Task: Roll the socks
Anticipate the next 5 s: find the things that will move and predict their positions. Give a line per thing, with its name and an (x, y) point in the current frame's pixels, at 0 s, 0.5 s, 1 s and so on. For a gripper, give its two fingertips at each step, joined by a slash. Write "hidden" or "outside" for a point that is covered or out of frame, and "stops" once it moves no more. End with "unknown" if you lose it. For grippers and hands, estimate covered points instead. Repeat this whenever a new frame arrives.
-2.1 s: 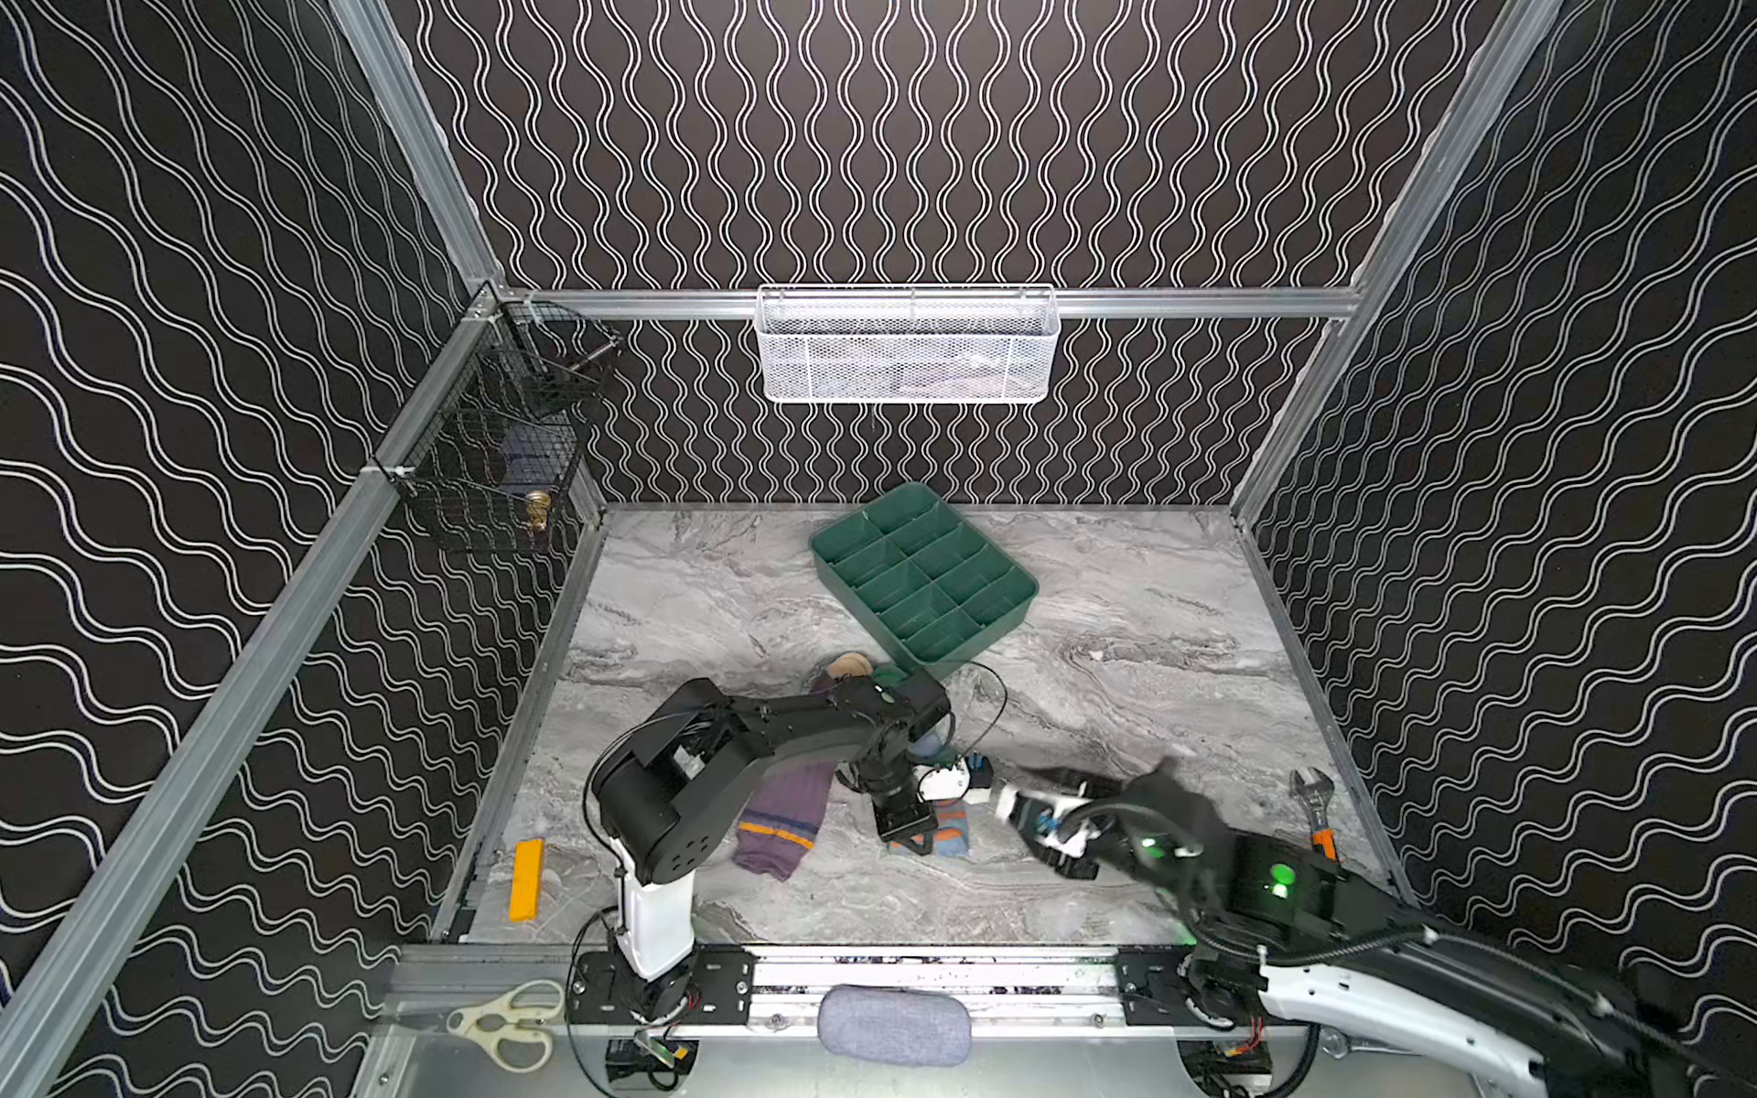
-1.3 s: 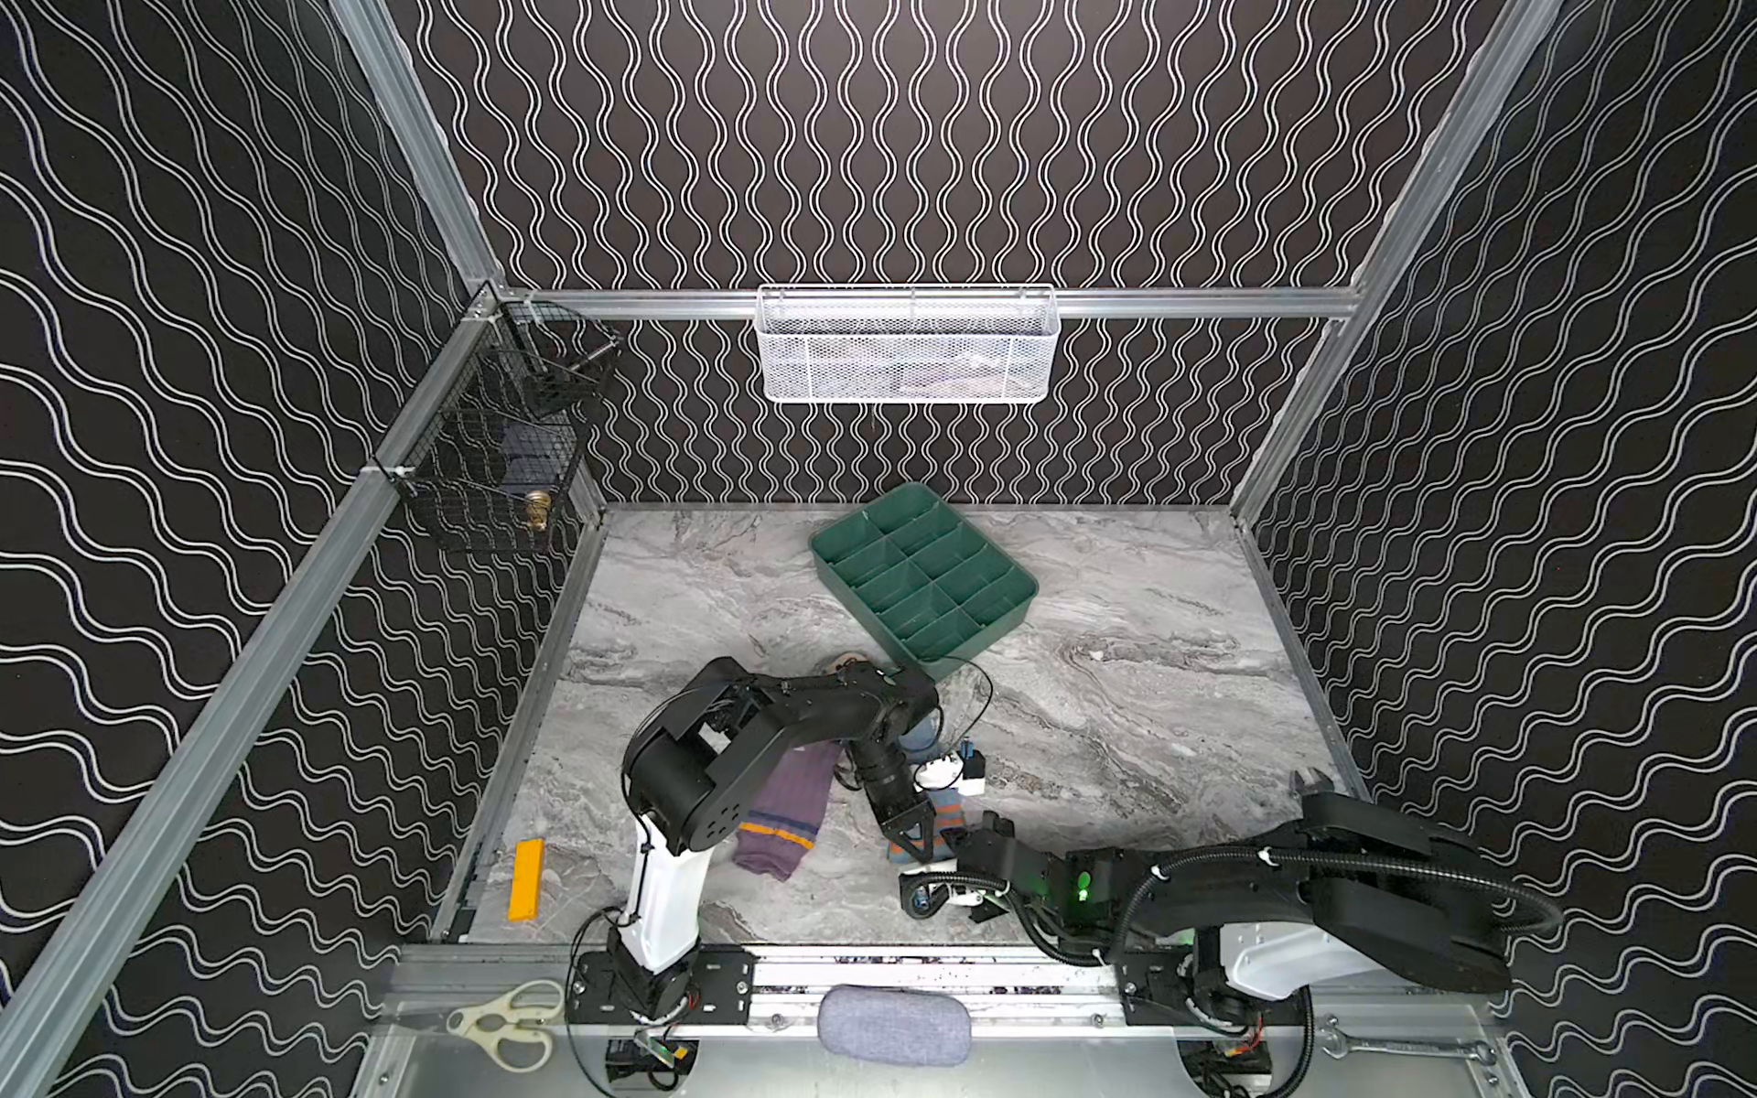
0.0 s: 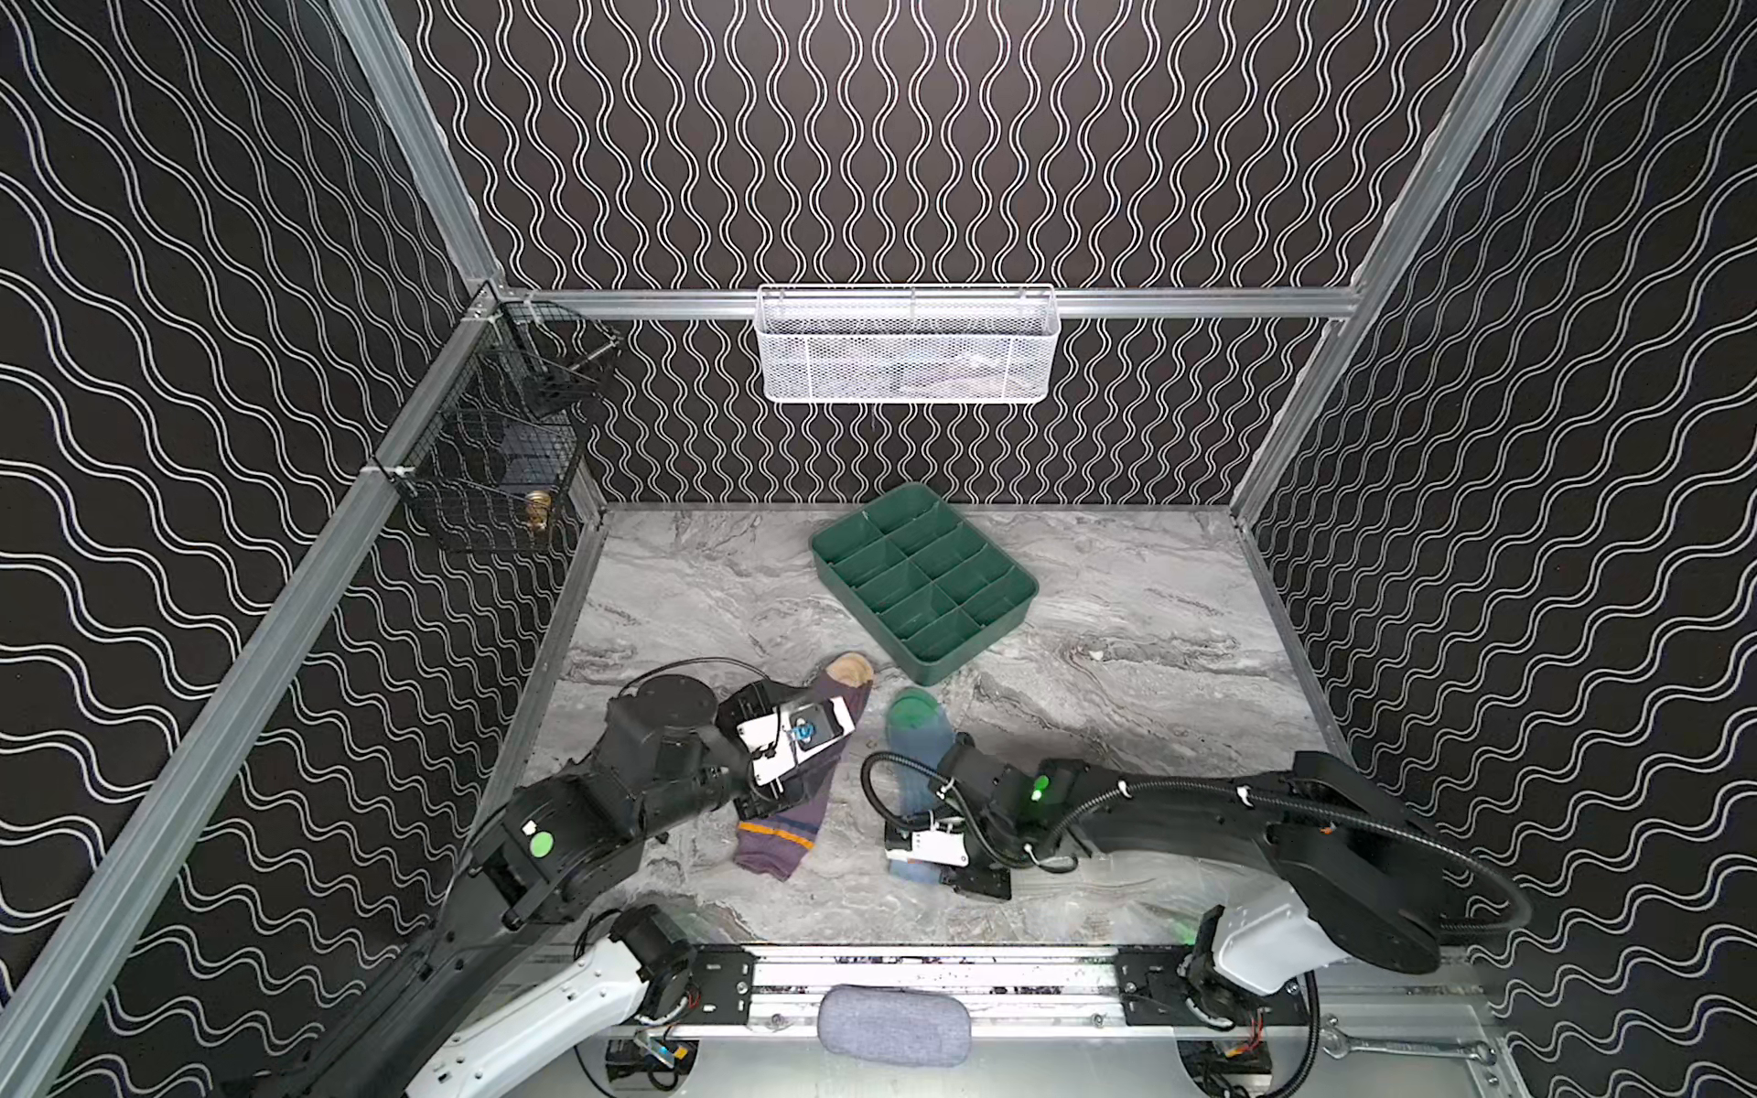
robot's left gripper: (810, 692)/(835, 752) (869, 807)/(855, 871) (898, 839)/(889, 880) (909, 860)/(909, 861) (920, 857)/(920, 861) (922, 857)/(922, 861) (926, 865)/(927, 868) (926, 869)/(927, 871) (912, 864)/(922, 881) (875, 717)/(893, 754) (836, 716)/(856, 781)
robot's right gripper: (946, 877)/(945, 874) (933, 869)/(933, 866) (926, 869)/(926, 866) (932, 864)/(931, 862) (984, 796)/(996, 765) (1060, 732)/(1090, 693) (986, 874)/(983, 831) (944, 875)/(940, 841) (935, 876)/(934, 871) (956, 884)/(955, 879) (947, 865)/(947, 861)

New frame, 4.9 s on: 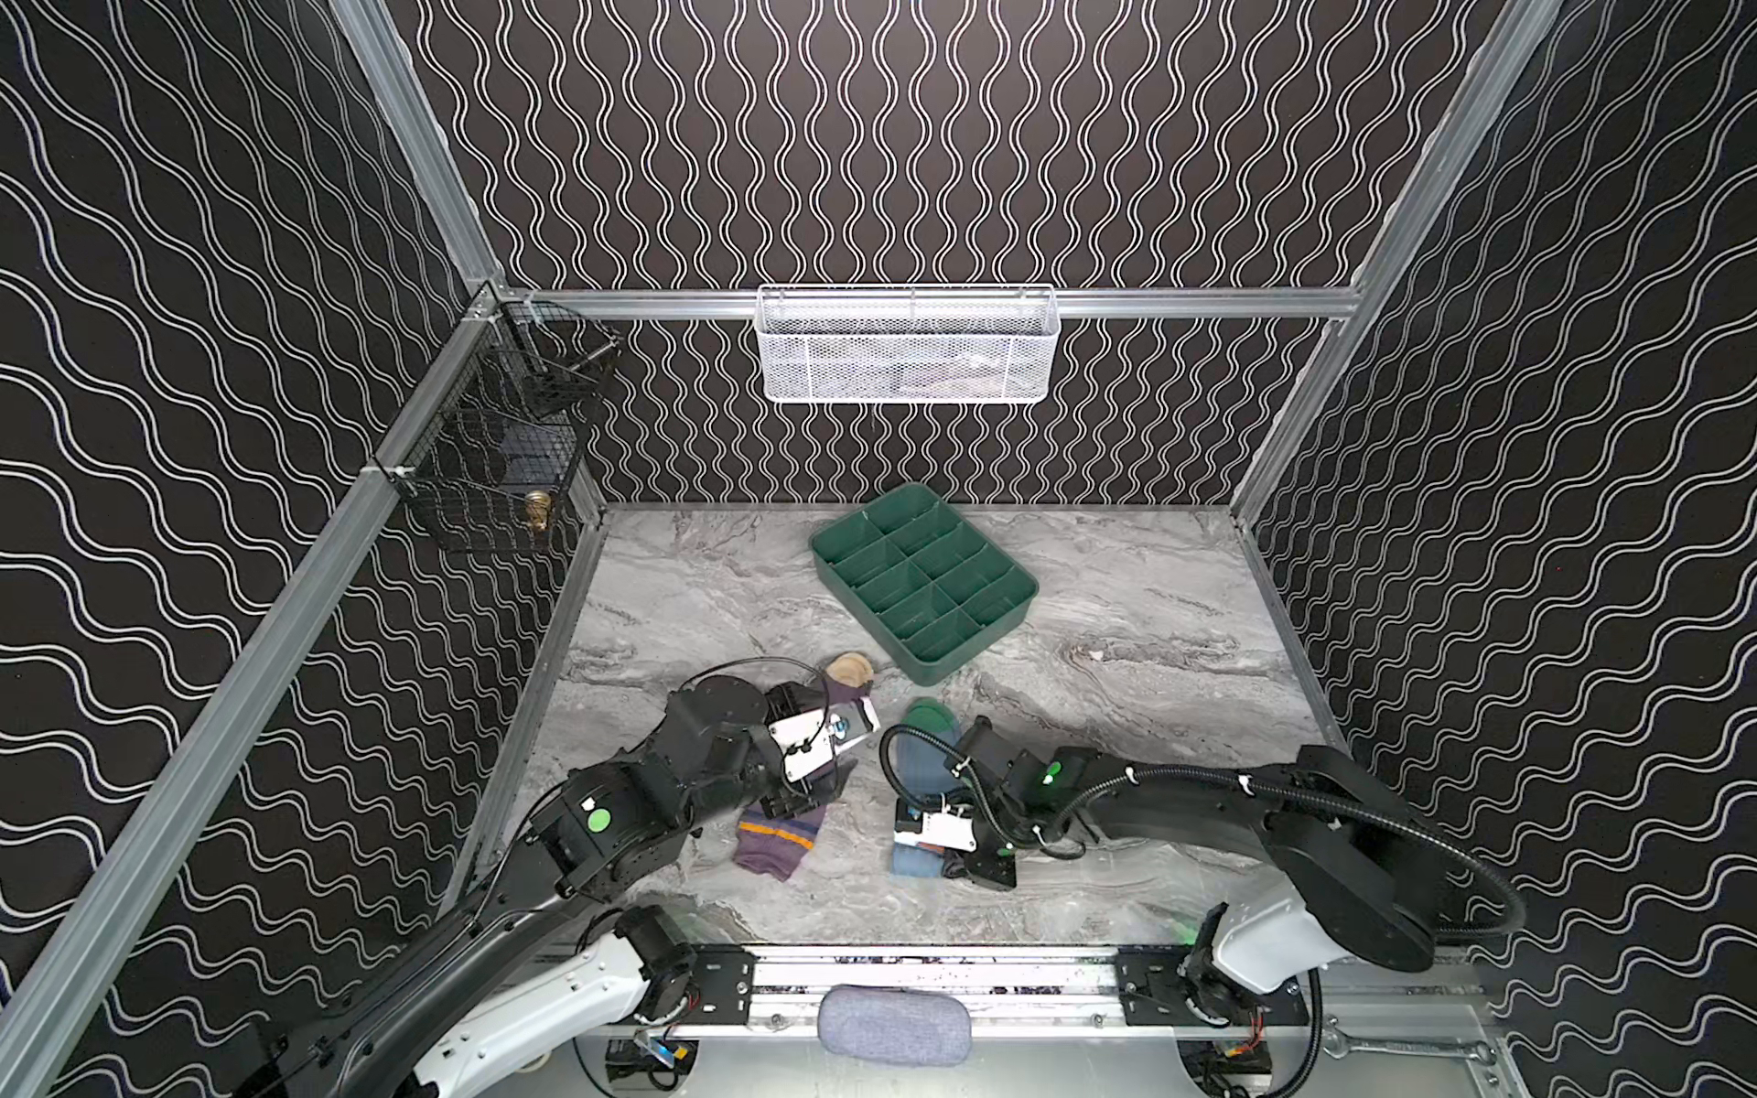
robot's left gripper: (825, 696)/(852, 756) (892, 819)/(880, 881) (916, 834)/(911, 867) (927, 852)/(926, 857) (933, 849)/(934, 854) (938, 859)/(939, 863) (937, 858)/(939, 860) (933, 860)/(934, 863) (917, 793)/(924, 817) (837, 694)/(857, 740) (864, 739)/(867, 802)
robot's right gripper: (948, 870)/(948, 866) (948, 865)/(948, 862) (948, 864)/(948, 861) (963, 854)/(965, 827) (1046, 697)/(1084, 668) (1007, 814)/(1026, 765) (975, 879)/(971, 836) (950, 856)/(949, 844) (954, 863)/(954, 859) stops

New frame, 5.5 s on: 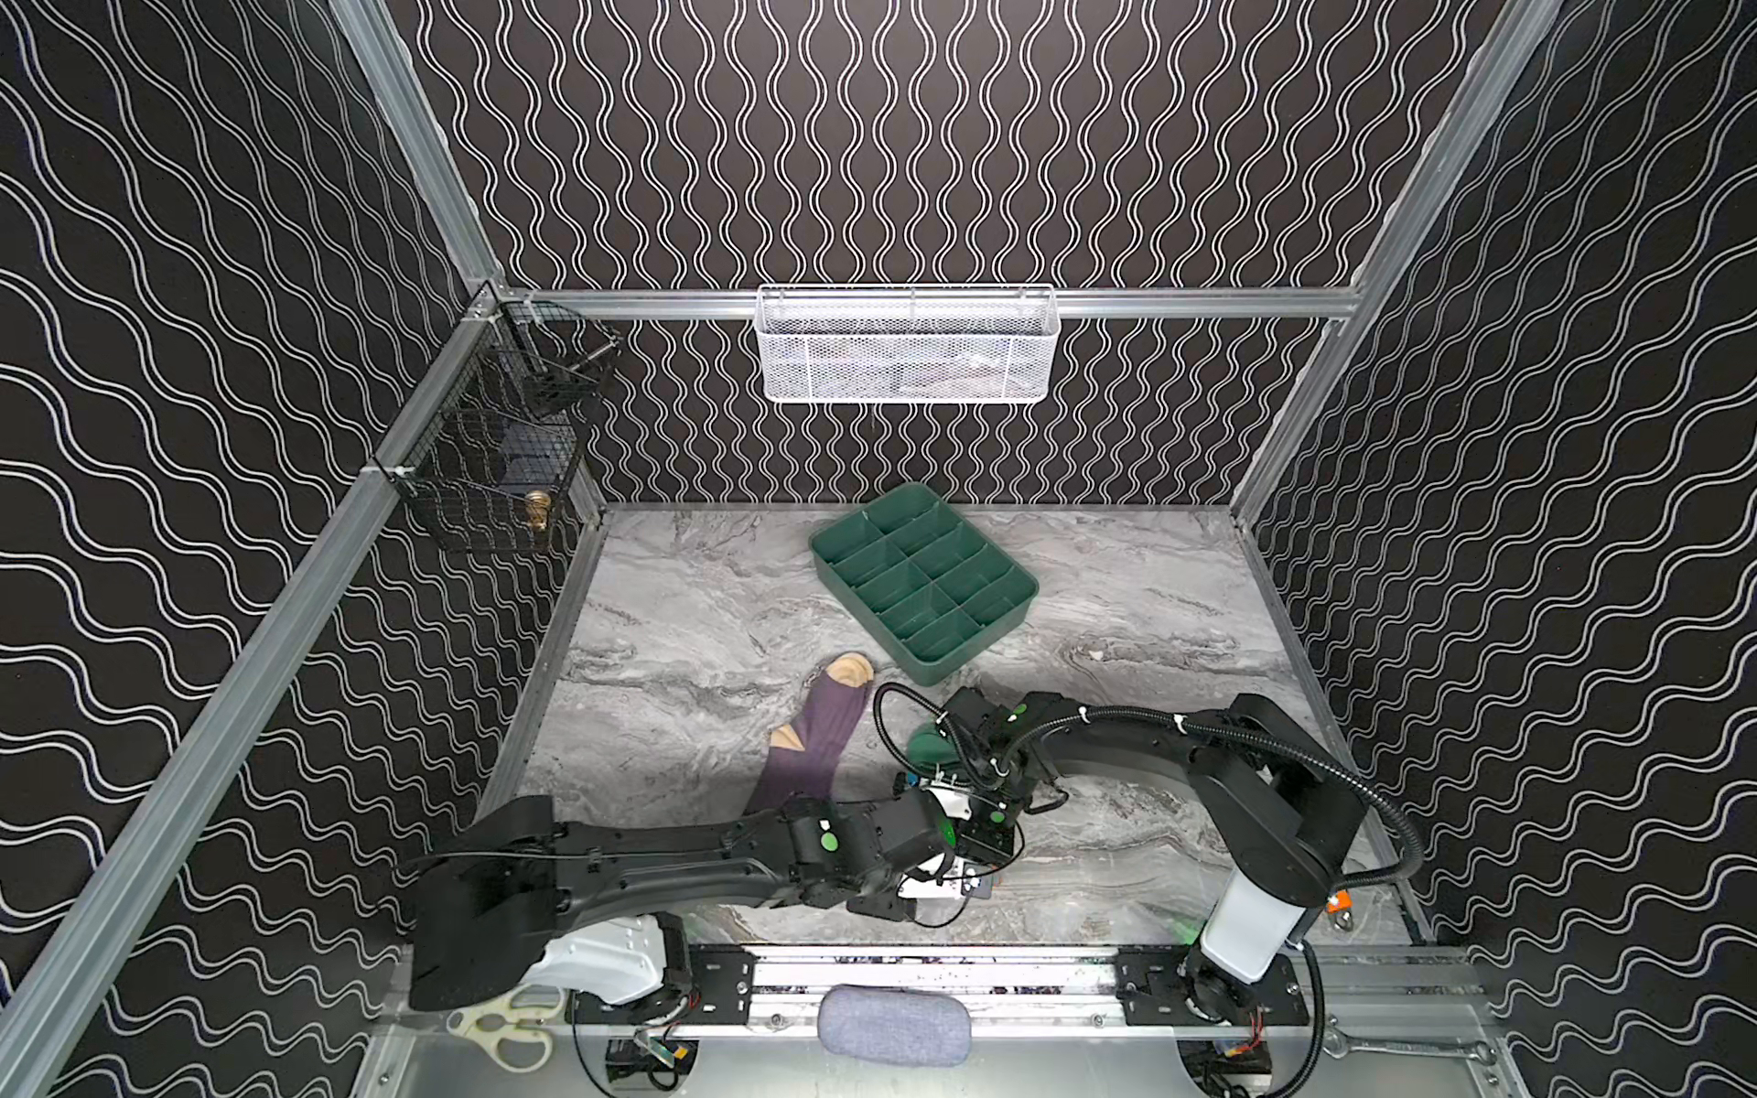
robot's left gripper: (916, 838)/(910, 889) (945, 853)/(945, 886) (950, 860)/(949, 866) (953, 866)/(953, 873) (946, 864)/(946, 870) (946, 864)/(947, 868) (947, 866)/(947, 870) (932, 834)/(935, 854) (879, 724)/(890, 755) (769, 633)/(835, 703) (920, 806)/(910, 880)
robot's right gripper: (959, 873)/(960, 869) (959, 872)/(959, 868) (965, 861)/(968, 844) (1022, 726)/(1056, 692) (1040, 740)/(1065, 701) (988, 880)/(981, 836) (975, 855)/(971, 837) (968, 858)/(967, 851) (986, 875)/(985, 868) (975, 860)/(975, 853) (959, 861)/(959, 857)

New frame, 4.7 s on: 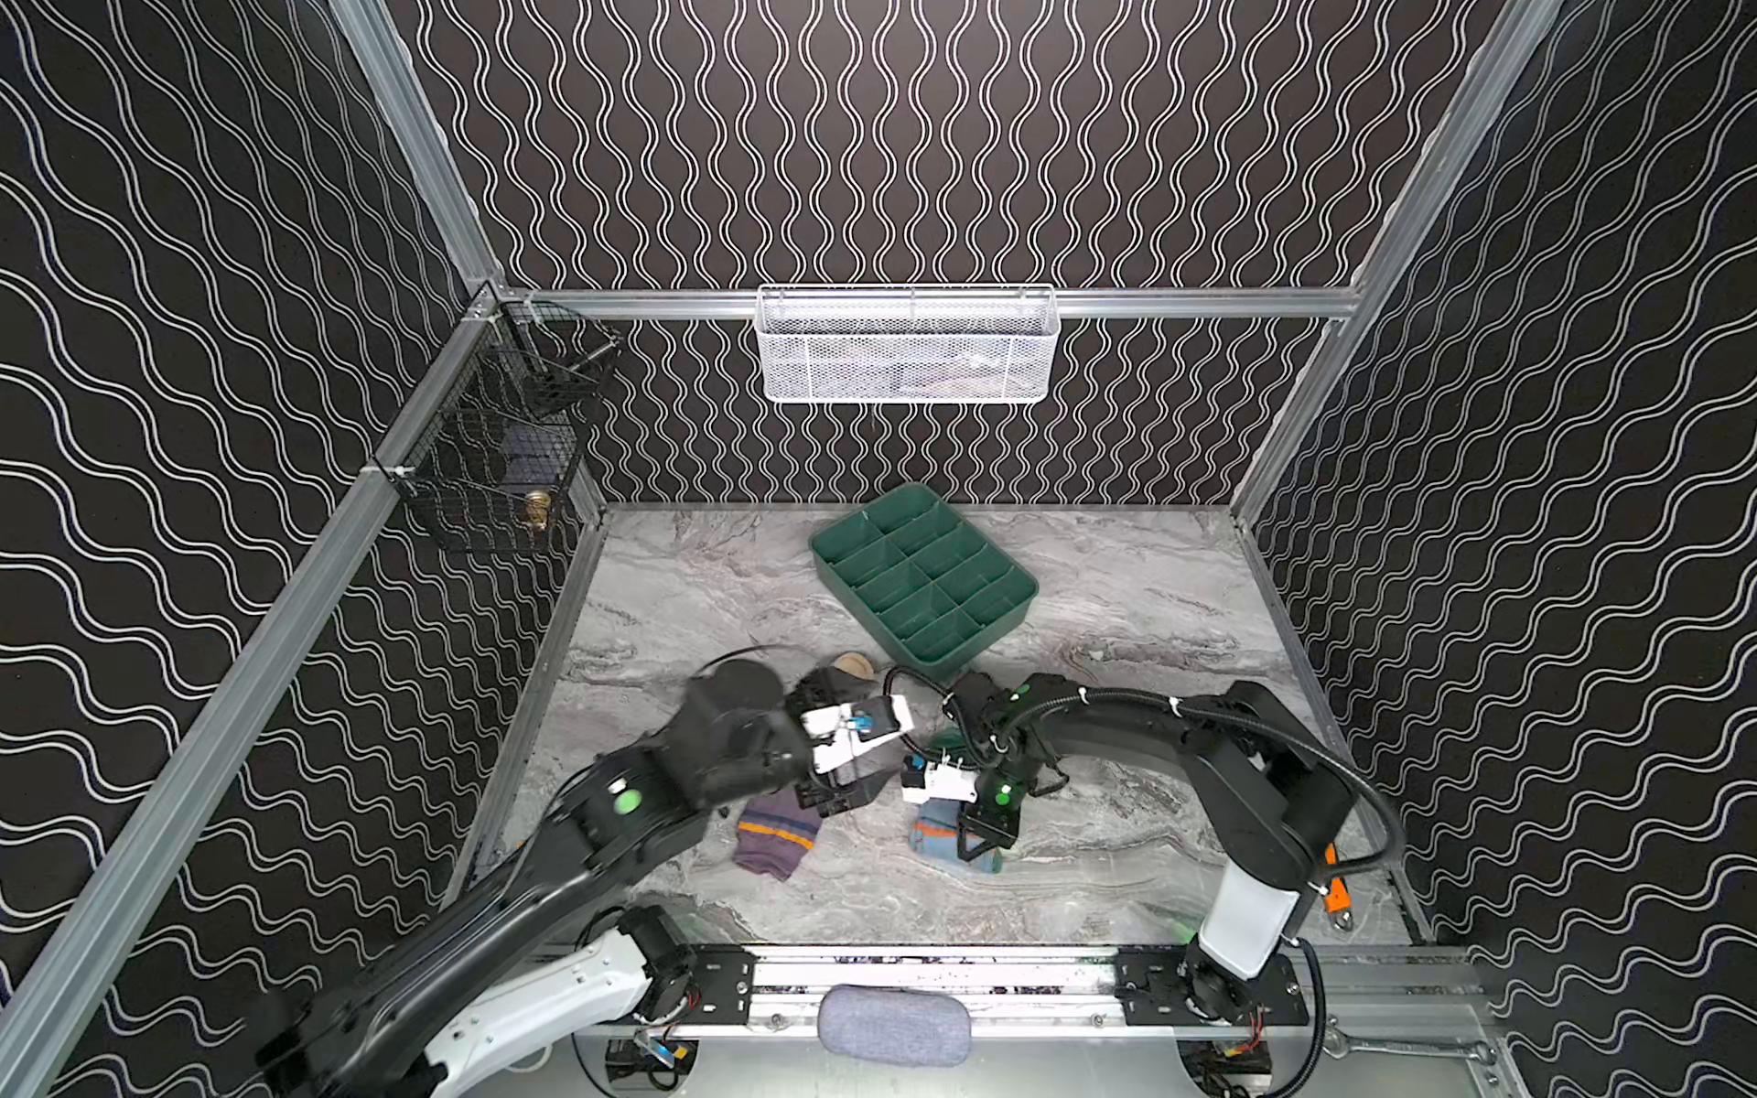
robot's left gripper: (871, 685)/(896, 761) (913, 826)/(903, 884) (929, 834)/(926, 858) (935, 842)/(935, 847) (930, 834)/(930, 839) (937, 837)/(939, 841) (942, 841)/(944, 844) (945, 845)/(947, 848) (915, 801)/(925, 835) (816, 677)/(847, 729) (806, 735)/(818, 800)
robot's right gripper: (966, 857)/(967, 852) (957, 864)/(957, 860) (957, 863)/(957, 859) (971, 833)/(975, 807) (1041, 698)/(1088, 655) (1007, 807)/(1018, 759) (973, 878)/(970, 833) (958, 846)/(957, 822) (946, 848)/(945, 839) stops

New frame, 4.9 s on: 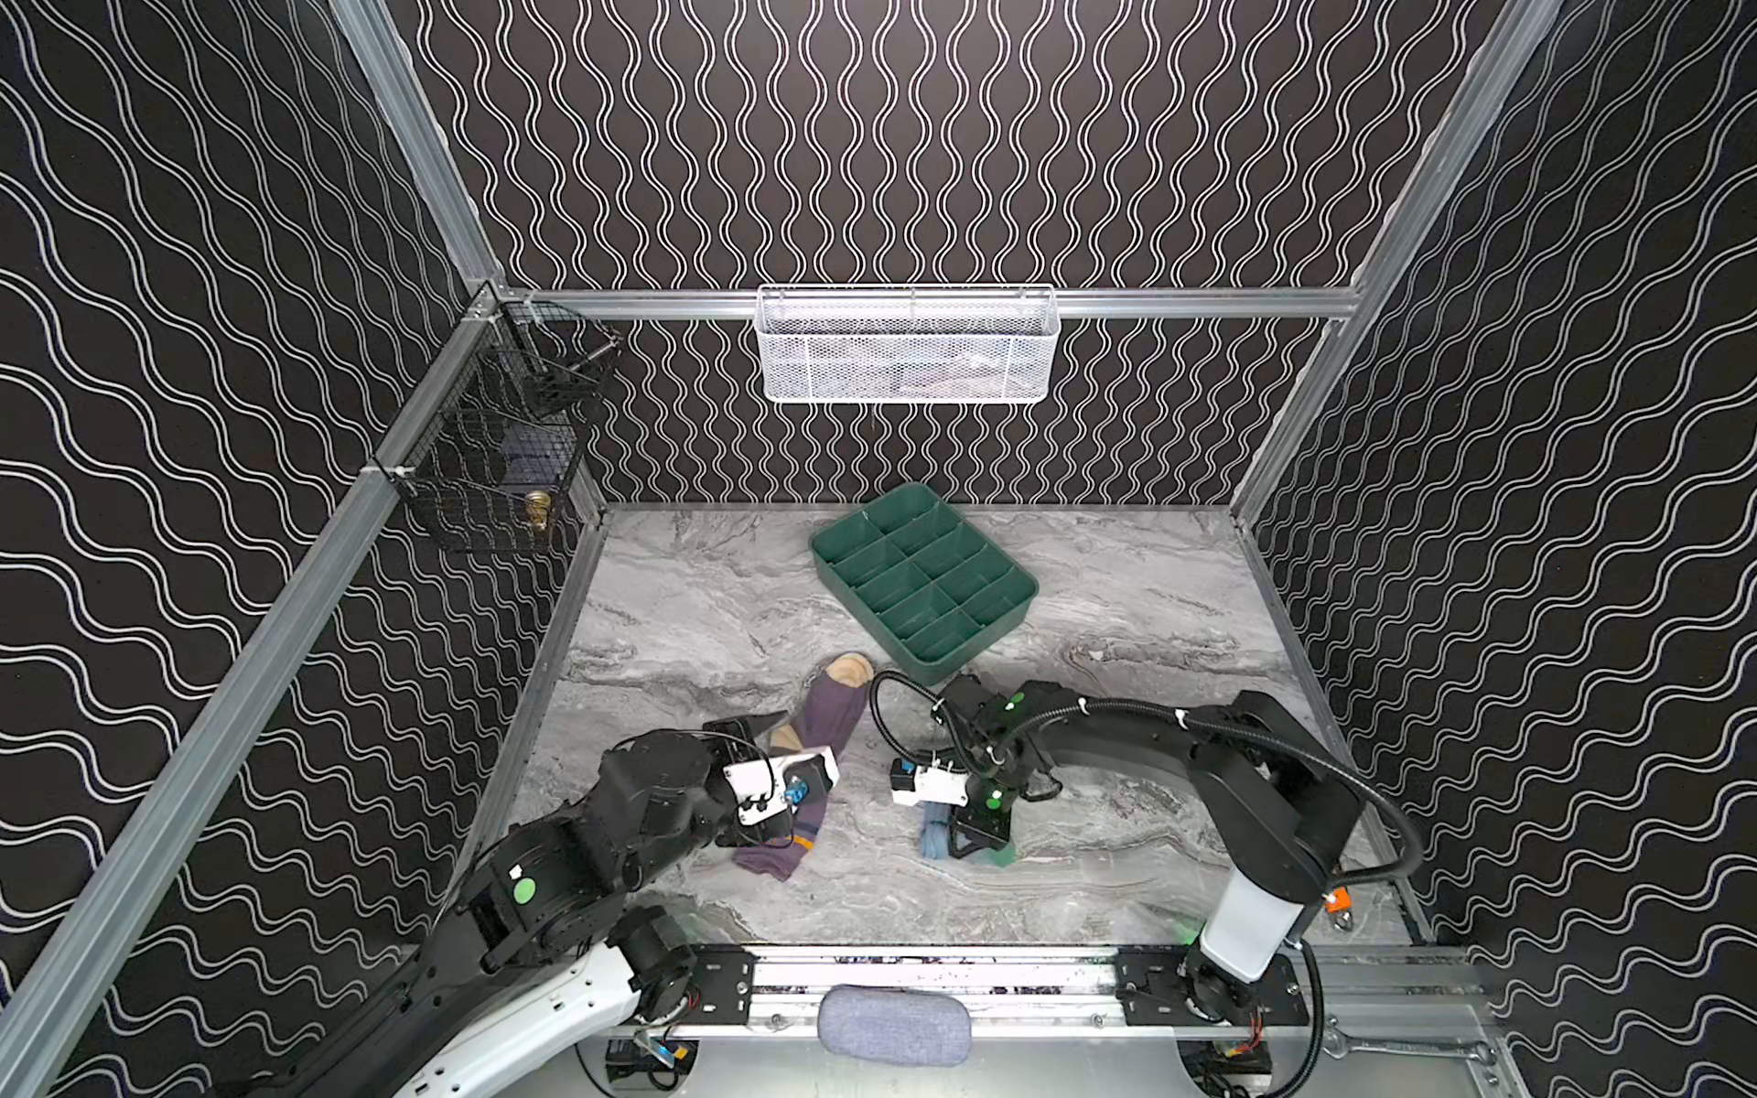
blue sock with green toe: (958, 829) (961, 829) (969, 826) (973, 820) (977, 813) (981, 800) (983, 807) (983, 807) (973, 807) (963, 807) (943, 800)
robot's left gripper: (784, 714)/(806, 775) (875, 787)/(870, 847) (929, 812)/(926, 866) (942, 829)/(941, 855) (948, 831)/(948, 838) (951, 835)/(950, 845) (946, 825)/(948, 833) (950, 827)/(951, 833) (950, 827)/(951, 834) (929, 809)/(934, 833) (859, 708)/(882, 752)
robot's right gripper: (957, 855)/(958, 848) (955, 852)/(956, 845) (955, 852)/(956, 846) (953, 853)/(953, 847) (963, 837)/(965, 815) (1051, 653)/(1089, 621) (1060, 720)/(1091, 678) (994, 859)/(989, 814) (986, 822)/(982, 792) (974, 827)/(973, 818) (965, 837)/(964, 827)

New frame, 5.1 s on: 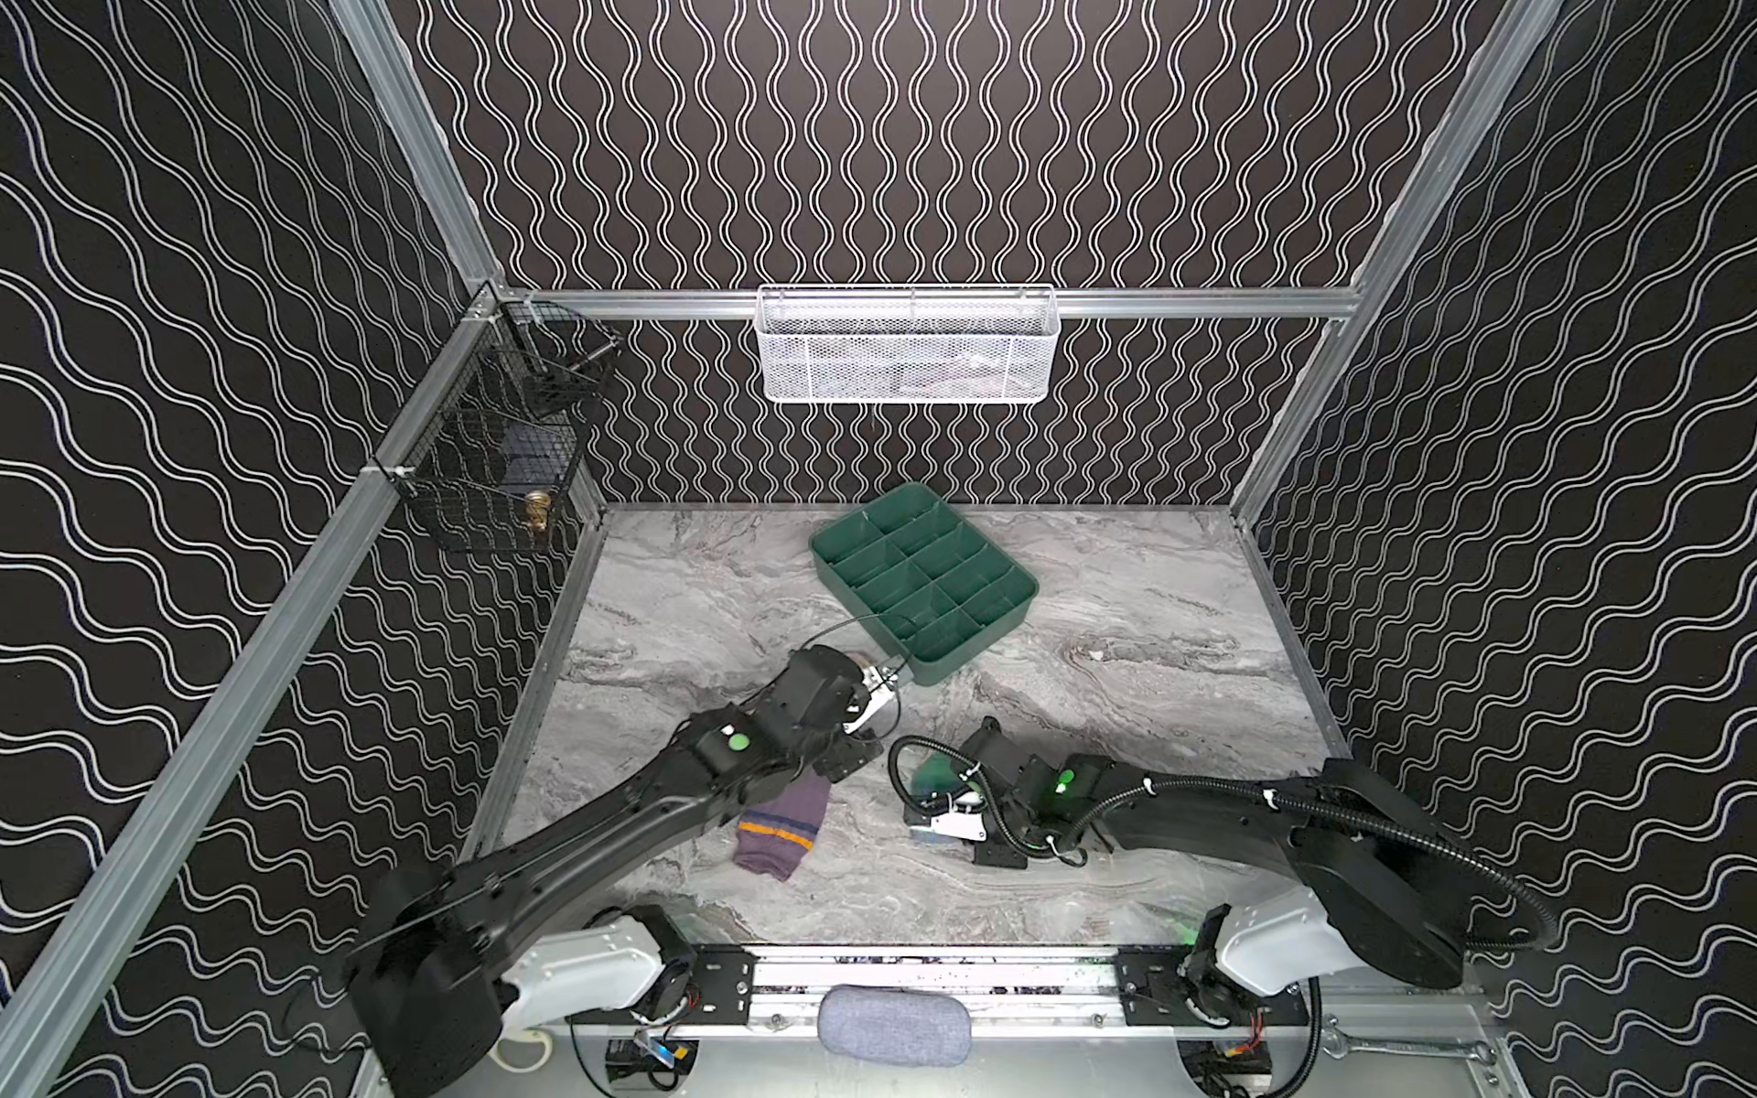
blue sock with green toe: (939, 799) (939, 804) (930, 777) (921, 763) (978, 778) (987, 814) (991, 851) (988, 855) (987, 855) (989, 848) (991, 838)
robot's left gripper: (831, 672)/(868, 730) (744, 597)/(812, 657) (921, 808)/(904, 883) (931, 774)/(923, 823) (926, 765)/(923, 821) (953, 820)/(941, 870) (965, 819)/(955, 867) (971, 831)/(961, 882) (964, 861)/(951, 908) (974, 850)/(970, 880) (974, 860)/(973, 865)
robot's right gripper: (964, 836)/(964, 827) (965, 828)/(965, 820) (952, 802)/(951, 794) (939, 782)/(938, 774) (1006, 791)/(1007, 782) (1012, 808)/(1013, 799) (1006, 880)/(1008, 873) stops

